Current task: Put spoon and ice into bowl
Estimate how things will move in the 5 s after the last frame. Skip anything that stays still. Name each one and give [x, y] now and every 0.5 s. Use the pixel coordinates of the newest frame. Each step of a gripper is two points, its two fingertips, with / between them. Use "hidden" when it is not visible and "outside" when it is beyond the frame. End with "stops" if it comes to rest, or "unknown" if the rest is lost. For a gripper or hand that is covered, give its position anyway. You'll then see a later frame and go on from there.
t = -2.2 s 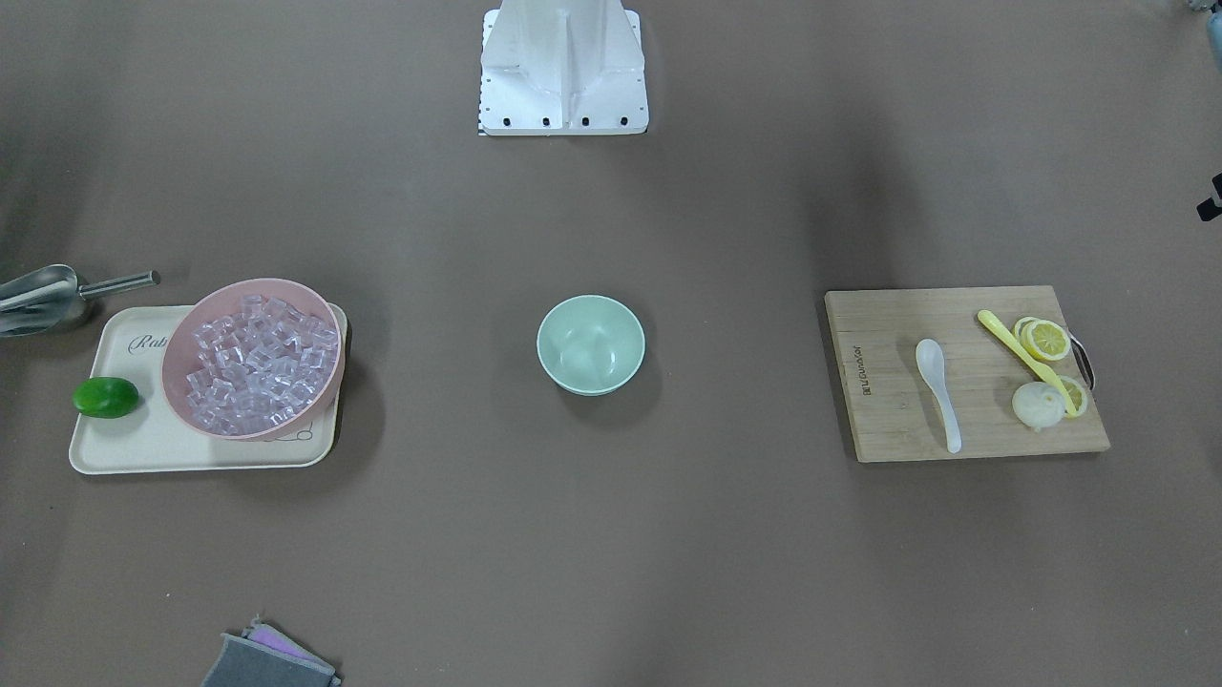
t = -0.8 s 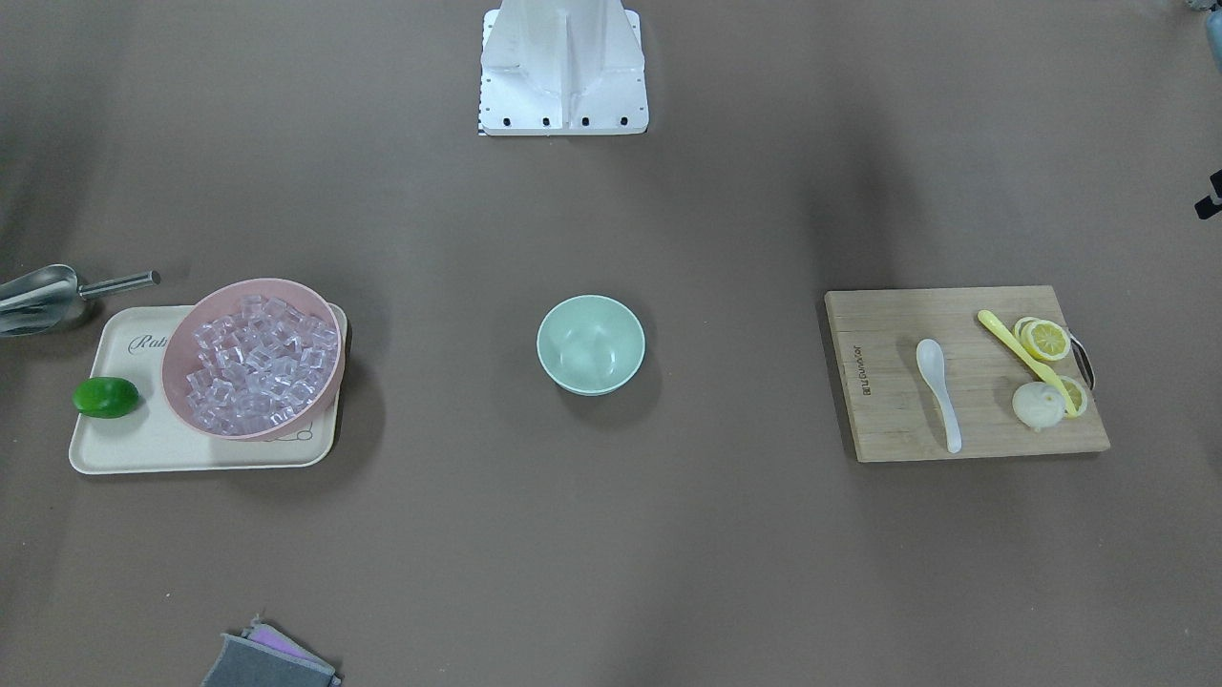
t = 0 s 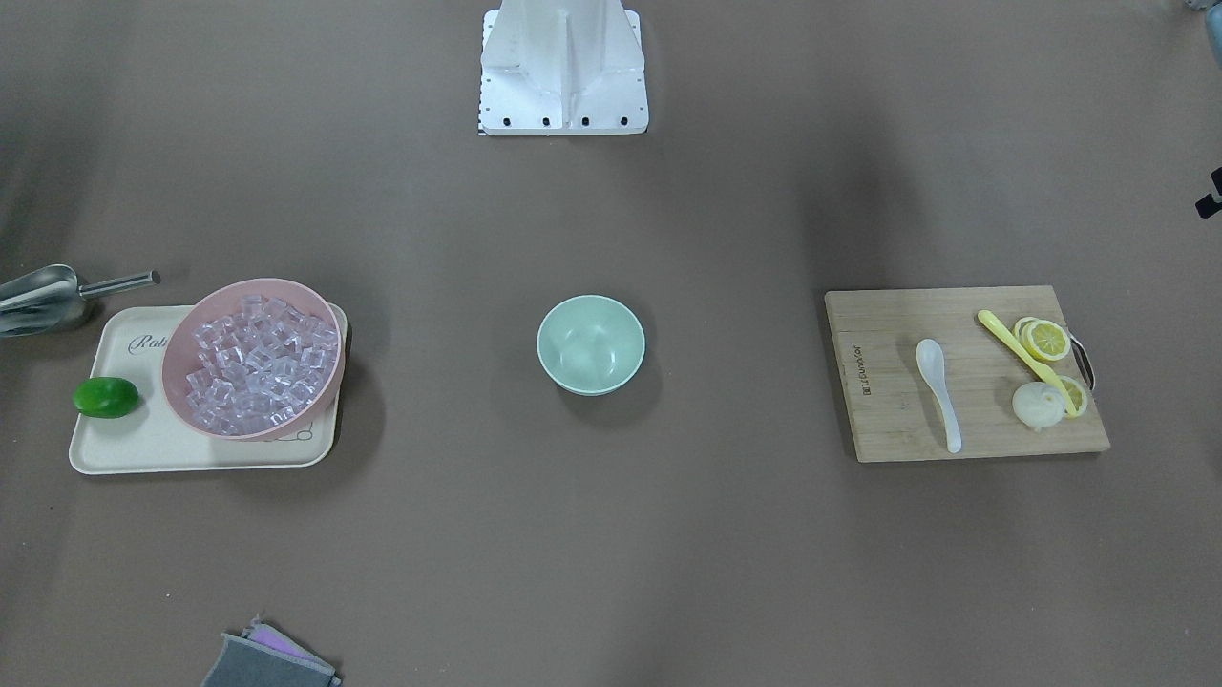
white spoon: [938, 387] [938, 387] [938, 387] [938, 387] [938, 388] [938, 389] [923, 388] [799, 373] [688, 361] [655, 364] [622, 367]
robot's left gripper: outside/[1202, 213] outside/[1199, 214] [1204, 257]/[1139, 244] [1095, 329]/[1030, 326] [1012, 384]/[956, 381] [961, 400]/[915, 398] [939, 404]/[922, 403] [872, 407]/[860, 407] [683, 374]/[671, 373] [612, 361]/[600, 360] [603, 348]/[556, 342]
robot's right gripper: outside outside outside outside outside [25, 297]/outside [74, 300]/outside [121, 311]/[46, 324] [195, 319]/[120, 329] [244, 333]/[169, 343] [263, 354]/[187, 362]

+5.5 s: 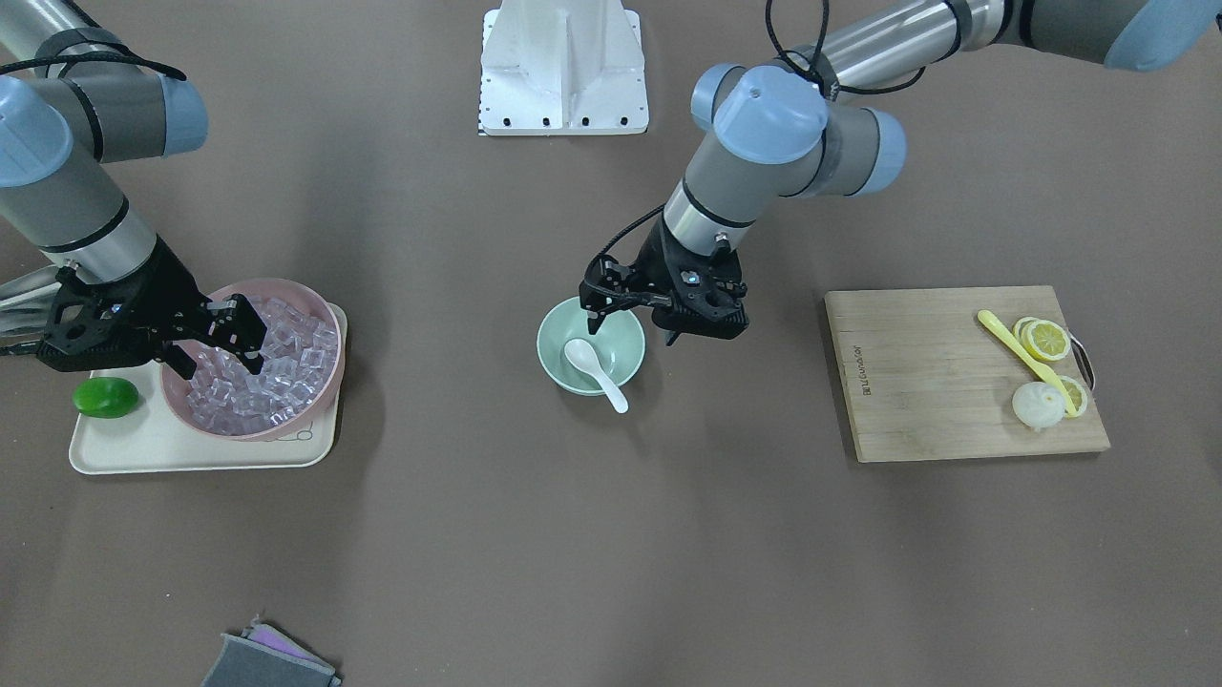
robot's left gripper: [661, 340]/[592, 329] [694, 339]/[624, 327] [738, 354]/[669, 345] [881, 360]/[810, 348] [965, 347]/[893, 334] [975, 345]/[902, 333] stops
robot's right gripper: [260, 368]/[190, 373] [249, 371]/[207, 377] [246, 364]/[204, 379] [251, 361]/[210, 380] [246, 358]/[204, 379] [248, 354]/[202, 377] [255, 355]/[213, 376] [251, 362]/[231, 372] [239, 367]/[238, 368] [235, 369]/[233, 369] [267, 362]/[229, 378]

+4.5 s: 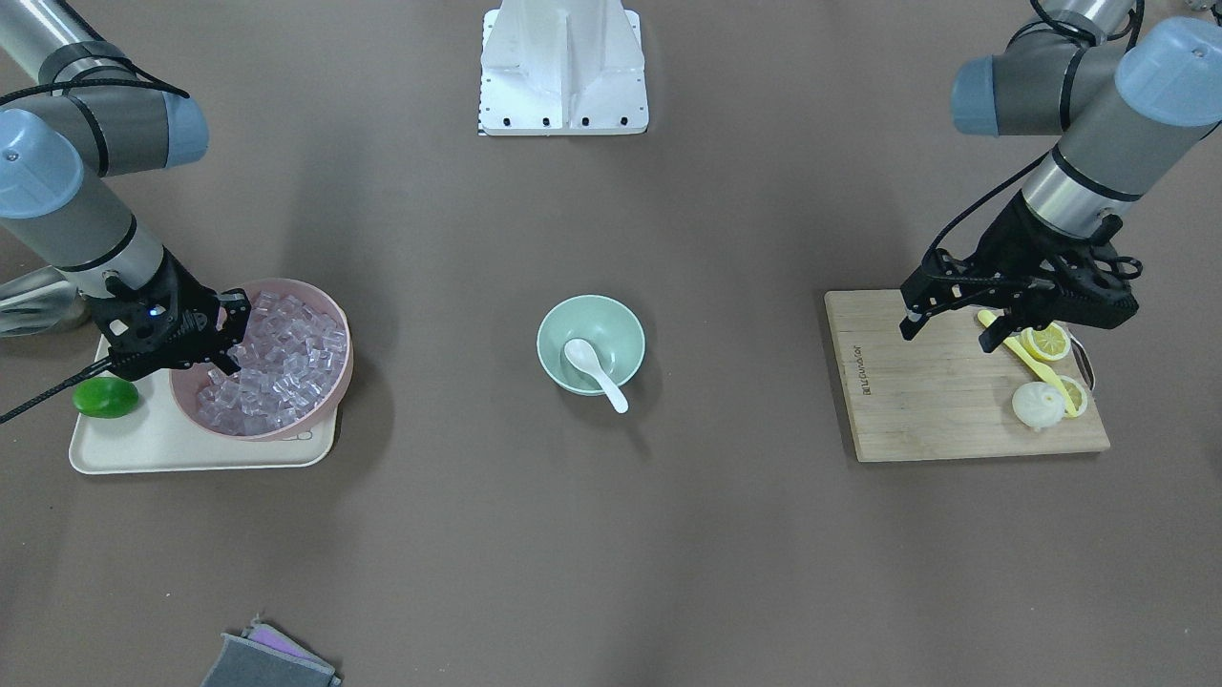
clear ice cube: [248, 363] [248, 363] [248, 363] [248, 366] [254, 360] [264, 350] [273, 339] [366, 336] [475, 333] [580, 330] [580, 330]
robot's left gripper: [980, 347]/[907, 335] [982, 347]/[908, 335] [982, 348]/[909, 336] [982, 348]/[908, 336] [982, 348]/[909, 336] [984, 347]/[910, 335] [1012, 346]/[936, 331] [1130, 340]/[1048, 321] [1158, 324]/[1075, 305] [1159, 322]/[1076, 304] [1194, 307]/[1114, 287]
robot's right gripper: [234, 369]/[233, 369] [266, 363]/[229, 378] [265, 363]/[226, 378] [265, 364]/[229, 377] [266, 369]/[241, 377] [265, 370]/[242, 377] [279, 347]/[256, 354] [461, 316]/[438, 319] [593, 326]/[571, 327] [611, 328]/[558, 329] [461, 340]/[383, 347]

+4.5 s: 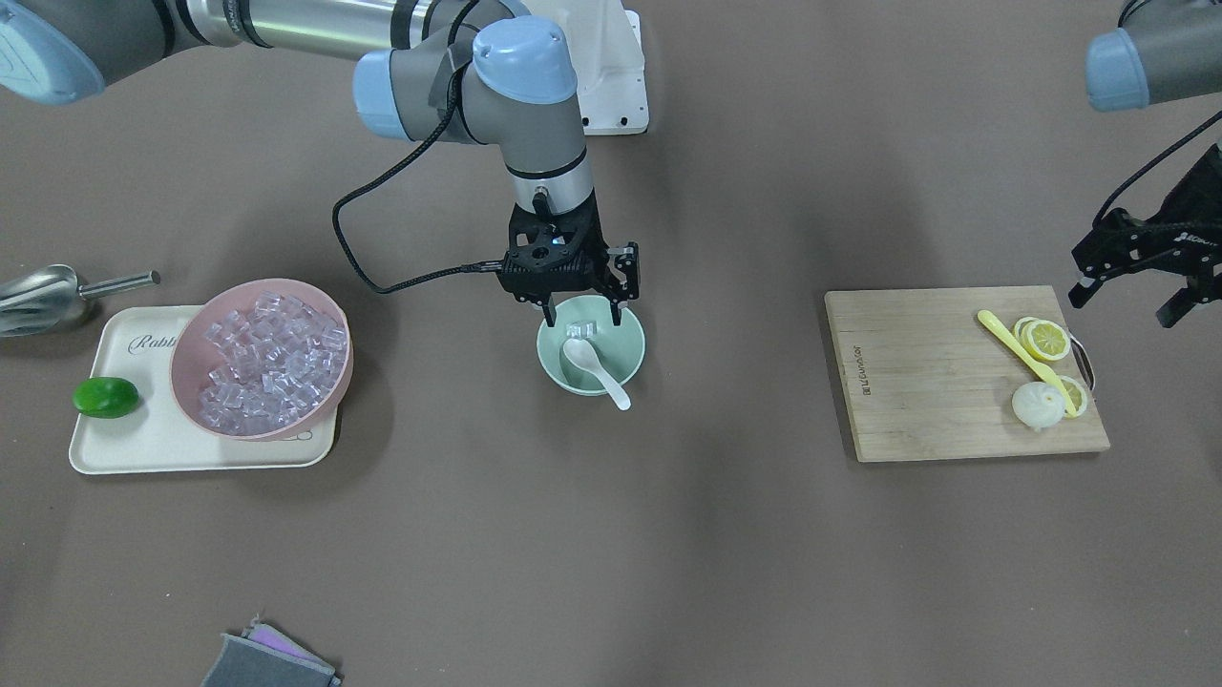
robot's left gripper: [1159, 322]/[1077, 304] [1191, 308]/[1111, 288] outside/[1175, 255] outside/[1195, 217] outside outside outside outside/[1220, 212] stops
robot's right gripper: [611, 329]/[560, 329] [470, 339]/[392, 346] [130, 326]/[42, 344] outside outside outside stops

